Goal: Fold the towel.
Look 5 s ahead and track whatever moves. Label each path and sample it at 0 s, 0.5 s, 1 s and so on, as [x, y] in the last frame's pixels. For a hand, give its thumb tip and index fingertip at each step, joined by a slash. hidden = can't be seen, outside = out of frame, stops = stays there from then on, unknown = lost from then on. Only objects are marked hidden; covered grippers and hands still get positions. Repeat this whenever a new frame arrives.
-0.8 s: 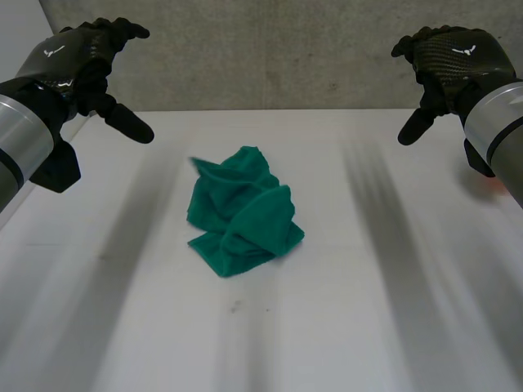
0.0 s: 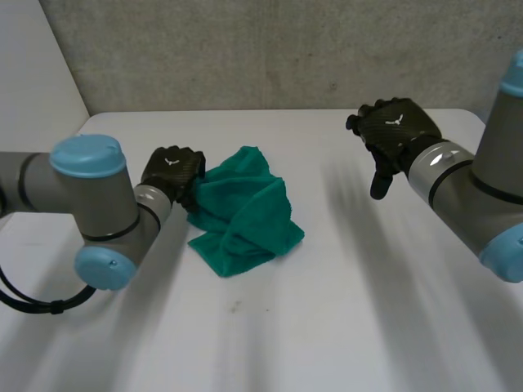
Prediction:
green towel: [244, 213] [228, 194] [250, 167] [281, 181] [286, 247] [286, 249] [287, 251] [287, 255] [287, 256] [291, 220] [297, 73]
left robot hand: [195, 206]/[202, 175] [173, 130]/[178, 109] [155, 86]/[155, 69] [149, 108]/[147, 91] [155, 178]/[153, 165] [153, 180]/[151, 168] [150, 194]/[148, 182] [150, 206]/[149, 194] [145, 213]/[143, 201] [115, 205]/[115, 193] outside
right robot hand: [377, 195]/[348, 126] [301, 249]/[294, 185] [324, 190]/[317, 148] [371, 147]/[352, 114] [367, 229]/[343, 171] [388, 275]/[373, 247] [429, 254]/[417, 236] [425, 253]/[415, 234] [425, 256]/[415, 238] [485, 246]/[466, 230] outside

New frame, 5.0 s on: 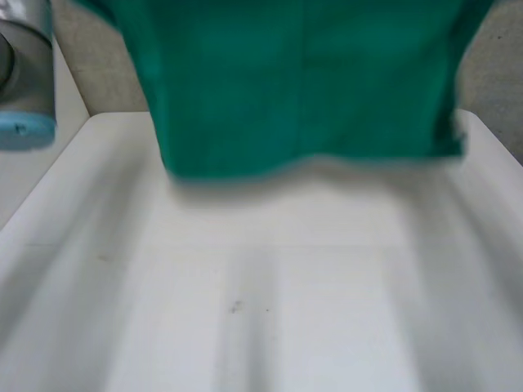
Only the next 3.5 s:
green towel: [297, 73] [281, 149] [279, 190] [299, 222] [293, 235] [270, 47] [274, 163] [279, 227]
left robot hand: outside [123, 153]/[125, 141] [134, 195]/[137, 180] [100, 242]/[106, 230] [129, 236]/[137, 220] [72, 53]/[75, 39] [106, 182]/[110, 169] [112, 228]/[120, 211]
right robot hand: outside [418, 158]/[406, 141] [408, 236]/[404, 212] [458, 271]/[441, 251] [440, 265]/[420, 245] [483, 66]/[473, 49] [428, 193]/[417, 176] [429, 251]/[410, 233]

